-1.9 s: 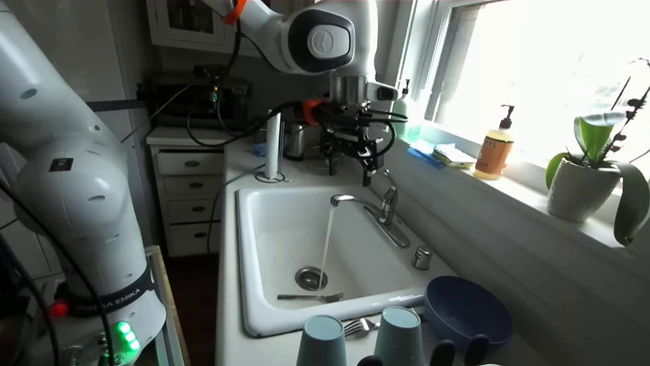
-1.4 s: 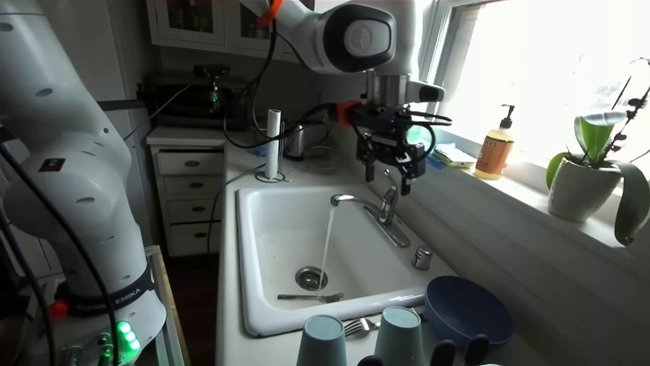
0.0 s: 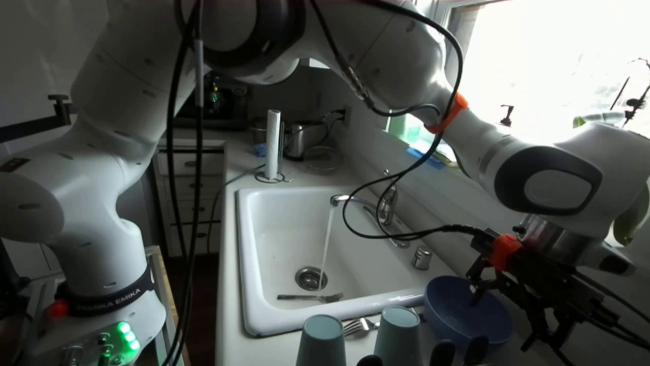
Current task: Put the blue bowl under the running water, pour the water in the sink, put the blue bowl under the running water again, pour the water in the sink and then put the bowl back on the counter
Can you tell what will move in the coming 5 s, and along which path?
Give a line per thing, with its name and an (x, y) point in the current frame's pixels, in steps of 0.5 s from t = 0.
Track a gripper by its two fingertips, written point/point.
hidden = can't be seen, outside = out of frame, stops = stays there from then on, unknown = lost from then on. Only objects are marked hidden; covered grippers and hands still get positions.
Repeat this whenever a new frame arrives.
blue bowl: (468, 313) (466, 311) (456, 305) (441, 284) (424, 253) (392, 242) (373, 242) (355, 242) (331, 238) (340, 241) (349, 244)
gripper: (522, 348)/(474, 307) (497, 351)/(470, 326) (484, 342)/(479, 337) (476, 317)/(474, 316) (458, 277)/(457, 275) (419, 259)/(418, 257) (413, 260)/(412, 258) (380, 264)/(379, 263) (357, 259)/(356, 257) (358, 254)/(357, 253) (376, 251)/(374, 251)

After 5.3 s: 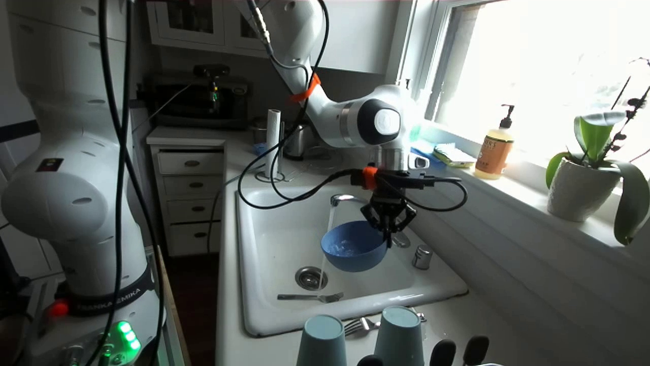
blue bowl: (354, 246) (376, 228) (397, 210) (417, 194) (419, 200) (419, 205) (408, 217) (384, 229) (364, 238) (354, 237) (344, 236)
gripper: (389, 246)/(387, 246) (406, 222)/(405, 223) (425, 191)/(424, 192) (433, 163)/(432, 165) (433, 169)/(432, 171) (435, 173)/(434, 175) (430, 190)/(429, 192) (414, 220)/(412, 220) (393, 230)/(391, 230) (376, 240)/(375, 240) (367, 241)/(366, 241)

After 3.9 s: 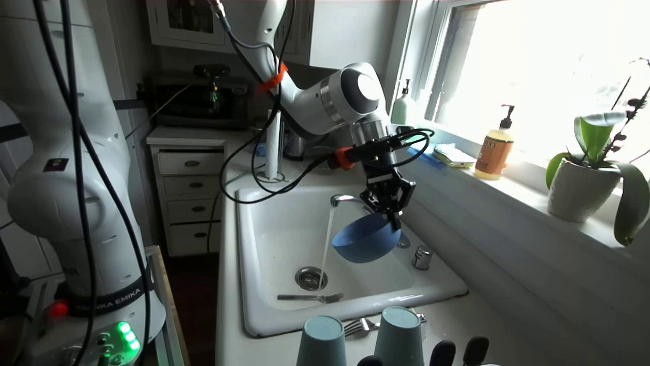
blue bowl: (367, 238) (356, 237) (346, 236) (341, 236) (357, 238) (373, 239) (389, 237) (400, 228) (404, 220) (407, 213) (409, 209)
gripper: (397, 228)/(396, 228) (380, 239)/(379, 238) (369, 242)/(367, 241) (366, 242)/(365, 241) (369, 242)/(367, 241) (399, 237)/(397, 237) (421, 220)/(419, 221) (427, 204)/(425, 205) (425, 191)/(424, 192) (424, 180)/(423, 182) (423, 176)/(422, 177)

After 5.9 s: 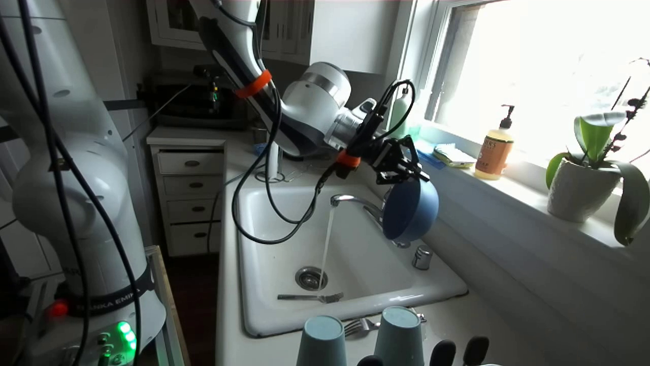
blue bowl: (410, 210) (408, 220) (408, 230) (413, 239) (423, 251) (437, 266) (454, 284) (463, 299) (467, 310) (471, 317) (471, 316)
gripper: (426, 179)/(425, 180) (431, 194)/(429, 195) (438, 219)/(436, 219) (446, 236)/(444, 236) (457, 256)/(455, 255) (471, 277)/(469, 276) (493, 308)/(491, 307) (503, 324)/(501, 323) (504, 333)/(500, 330) (518, 338)/(492, 317) (519, 308)/(476, 280)

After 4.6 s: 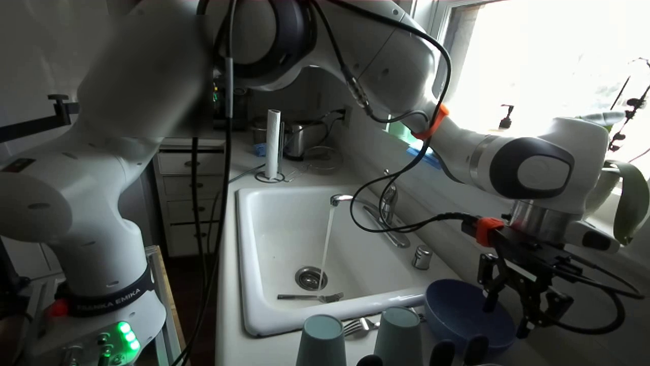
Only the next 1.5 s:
gripper: (520, 336)/(489, 313) (512, 298)/(470, 271) (475, 244)/(437, 223) (444, 190)/(407, 176)

